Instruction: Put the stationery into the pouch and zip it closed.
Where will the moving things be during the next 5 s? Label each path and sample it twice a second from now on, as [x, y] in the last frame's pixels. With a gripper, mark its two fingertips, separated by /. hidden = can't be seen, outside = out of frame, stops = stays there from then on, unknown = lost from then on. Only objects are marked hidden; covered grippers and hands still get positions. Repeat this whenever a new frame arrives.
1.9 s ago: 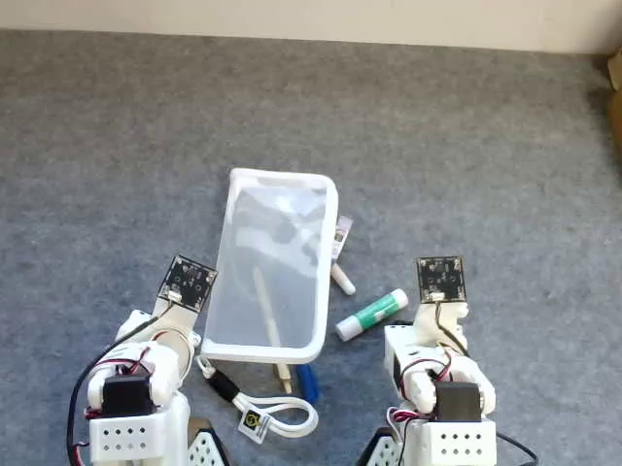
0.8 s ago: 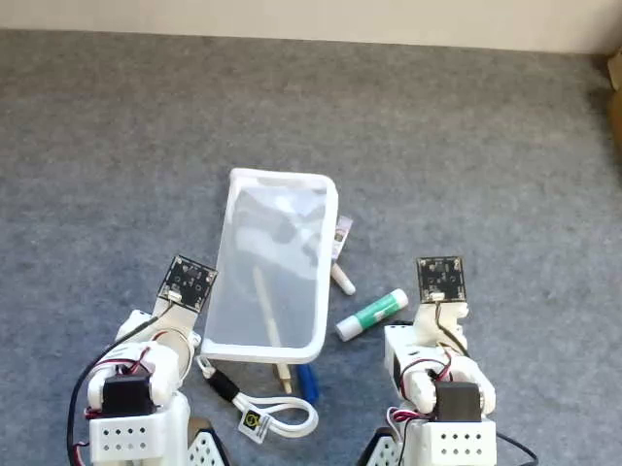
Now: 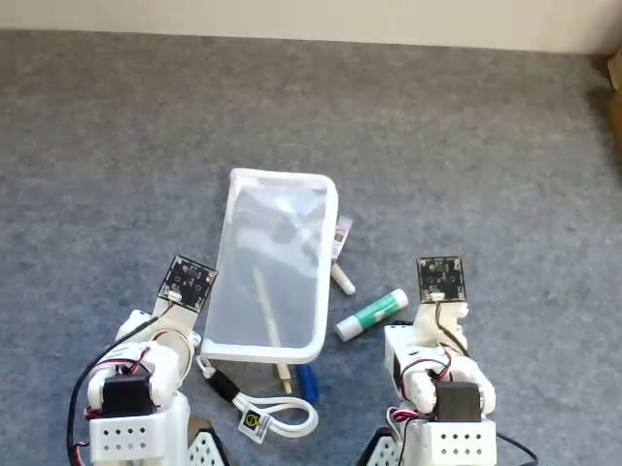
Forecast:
right gripper: [392, 326]/[398, 322] [392, 326]/[398, 322] [392, 326]/[398, 322] [392, 326]/[398, 322] [392, 326]/[398, 322] [392, 326]/[398, 322] [392, 326]/[398, 322] [392, 326]/[398, 322] [392, 326]/[398, 322] [386, 319]/[392, 315] [372, 300]/[378, 297]

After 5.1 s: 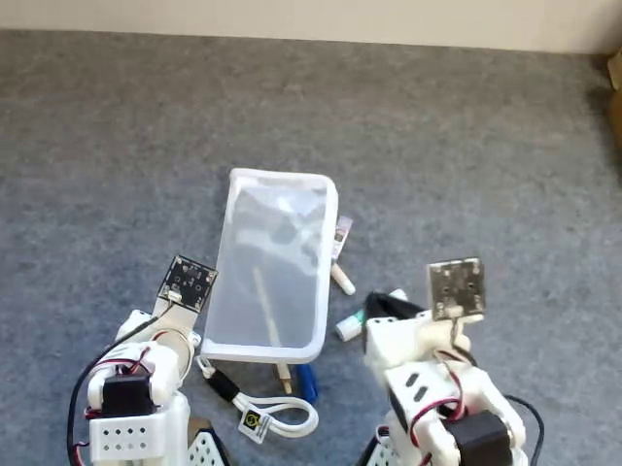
translucent white zipper pouch: [272, 266] [272, 266] [270, 266] [265, 265] [254, 254] [255, 258] [255, 258] [255, 258] [249, 244] [252, 225] [254, 214]
right gripper: [369, 296]/[375, 293] [328, 334]/[334, 330] [308, 354]/[313, 349] [297, 356]/[302, 351] [306, 337]/[311, 332] [310, 336]/[315, 331] [298, 356]/[303, 351] [290, 366]/[295, 361] [290, 329]/[295, 324] [286, 302]/[291, 298] [269, 311]/[277, 304]

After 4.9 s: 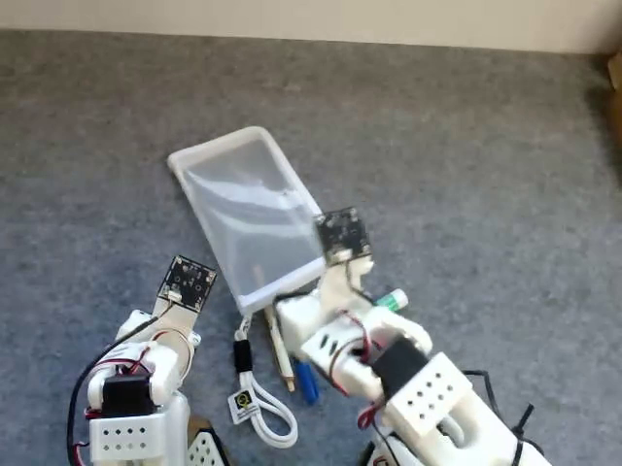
left gripper: [175, 330]/[181, 332] [175, 330]/[181, 332] [175, 330]/[181, 332] [175, 330]/[181, 332] [175, 330]/[181, 332] [175, 330]/[181, 332] [175, 330]/[181, 332] [175, 330]/[181, 332] [175, 330]/[181, 332] [171, 321]/[177, 323] [154, 284]/[160, 286]
right gripper: [275, 301]/[280, 296] [248, 346]/[272, 325] [239, 358]/[280, 319] [238, 361]/[284, 308] [238, 360]/[287, 301] [238, 351]/[287, 299] [254, 352]/[262, 344] [266, 329]/[276, 321] [270, 314]/[280, 307] [269, 312]/[279, 305] [265, 303]/[275, 296]

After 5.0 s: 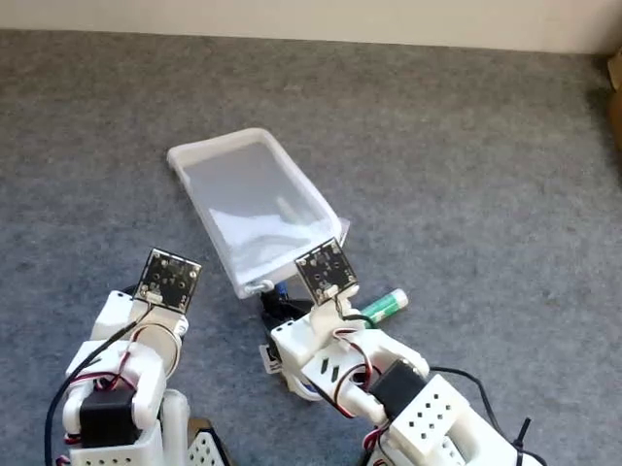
translucent white zipper pouch: [254, 208] [253, 207] [253, 206] [252, 205] [252, 206] [253, 205] [248, 202] [244, 199] stops
left gripper: [154, 284]/[160, 286] [157, 281]/[187, 284] [160, 278]/[214, 282] [163, 276]/[221, 276] [164, 274]/[196, 269] [170, 273]/[185, 269] [184, 270]/[195, 267] [198, 267]/[205, 266] [194, 267]/[200, 267] [184, 268]/[190, 268] [181, 267]/[187, 267]
right gripper: [265, 303]/[275, 296] [263, 302]/[273, 295] [261, 301]/[271, 294] [258, 301]/[267, 294] [258, 301]/[268, 294] [263, 297]/[273, 290] [262, 297]/[272, 290] [261, 296]/[271, 289] [274, 295]/[283, 288] [296, 288]/[306, 282] [314, 279]/[324, 273]

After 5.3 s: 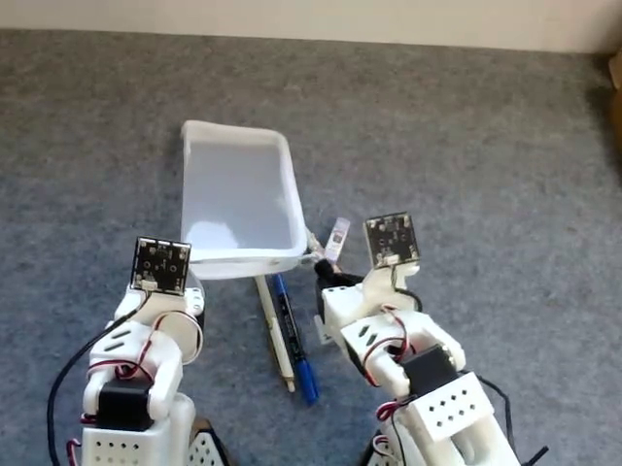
translucent white zipper pouch: [241, 201] [241, 201] [241, 201] [251, 203] [249, 205] [244, 207] [239, 208] [233, 212] [226, 216] [220, 220] [216, 218]
left gripper: [181, 267]/[187, 267] [181, 267]/[187, 267] [181, 267]/[187, 267] [205, 271]/[211, 271] [205, 270]/[211, 270] [193, 265]/[199, 265] [181, 261]/[187, 261] [172, 256]/[178, 256] [164, 250]/[169, 250] [155, 245]/[161, 245] [145, 230]/[151, 230]
right gripper: [320, 278]/[329, 272] [330, 274]/[340, 268] [330, 274]/[340, 268] [318, 280]/[328, 273] [315, 279]/[335, 271] [314, 279]/[335, 271] [314, 280]/[335, 271] [326, 286]/[350, 277] [342, 294]/[369, 285] [357, 302]/[387, 293] [369, 309]/[400, 302]

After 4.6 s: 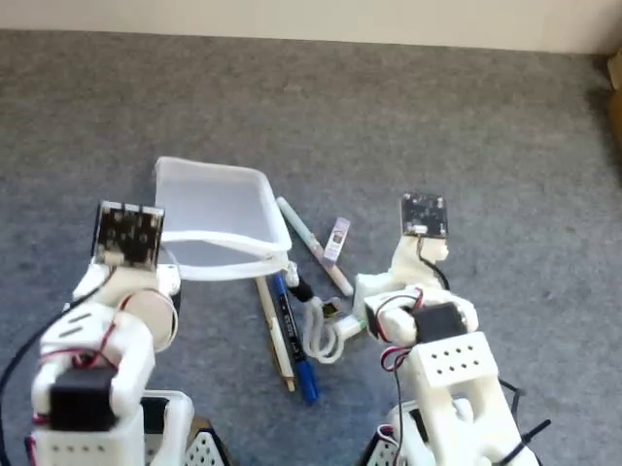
green and white glue stick: [372, 315] [372, 315] [372, 315] [372, 315] [371, 315] [372, 317] [372, 307] [354, 298] [323, 299] [296, 275] [276, 243]
left gripper: [154, 244]/[159, 244] [143, 227]/[149, 227] [139, 221]/[145, 221] [140, 222]/[145, 222] [140, 222]/[146, 222] [140, 222]/[146, 222] [140, 222]/[146, 222] [140, 222]/[146, 222] [140, 222]/[146, 222] [138, 218]/[144, 218] [135, 213]/[141, 213]
right gripper: [361, 304]/[391, 294] [371, 310]/[402, 304] [376, 310]/[405, 310] [378, 306]/[404, 314] [379, 302]/[402, 318] [380, 303]/[396, 318] [375, 290]/[391, 302] [351, 279]/[370, 287] [315, 278]/[337, 275] [284, 251]/[311, 240] [262, 216]/[294, 201]

